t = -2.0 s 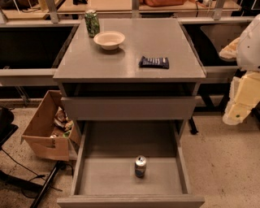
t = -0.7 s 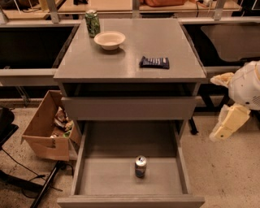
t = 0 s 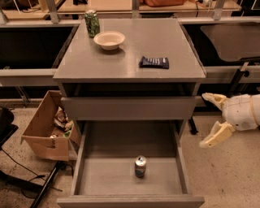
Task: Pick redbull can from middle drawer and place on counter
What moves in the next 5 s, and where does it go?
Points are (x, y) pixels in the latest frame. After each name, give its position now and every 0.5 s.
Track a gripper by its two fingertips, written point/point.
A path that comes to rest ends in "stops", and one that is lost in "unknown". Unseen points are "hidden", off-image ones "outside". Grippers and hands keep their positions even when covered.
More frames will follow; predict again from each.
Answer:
blue and silver Red Bull can: (140, 166) (140, 166) (140, 166) (140, 166) (140, 166) (140, 166) (140, 166) (140, 166) (140, 165) (140, 163) (141, 160)
robot gripper with yellow fingers: (203, 96)/(201, 145) (203, 101)/(203, 151) (193, 109)/(190, 155) (177, 120)/(173, 161) (161, 128)/(157, 167) (154, 133)/(152, 172) (148, 134)/(150, 173) (141, 141)/(144, 175) (138, 145)/(140, 173) (137, 148)/(138, 169) (136, 150)/(136, 164)

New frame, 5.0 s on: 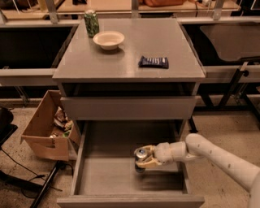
blue and silver Red Bull can: (141, 160) (142, 127) (138, 90) (126, 60) (114, 37) (106, 41) (103, 52) (103, 52) (103, 53) stops
robot gripper with yellow fingers: (136, 150)/(136, 164) (137, 116)/(137, 131) (132, 78)/(132, 93) (120, 44)/(120, 63) (109, 20)/(107, 39) (101, 26)/(99, 43) (97, 37)/(96, 52) (97, 38)/(96, 52) (97, 37)/(95, 54) (96, 30)/(96, 57) (95, 17)/(97, 54)

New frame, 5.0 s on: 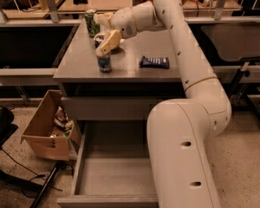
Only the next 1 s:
robot gripper with yellow fingers: (95, 17)/(97, 54) (104, 3)/(108, 38) (124, 0)/(132, 20)

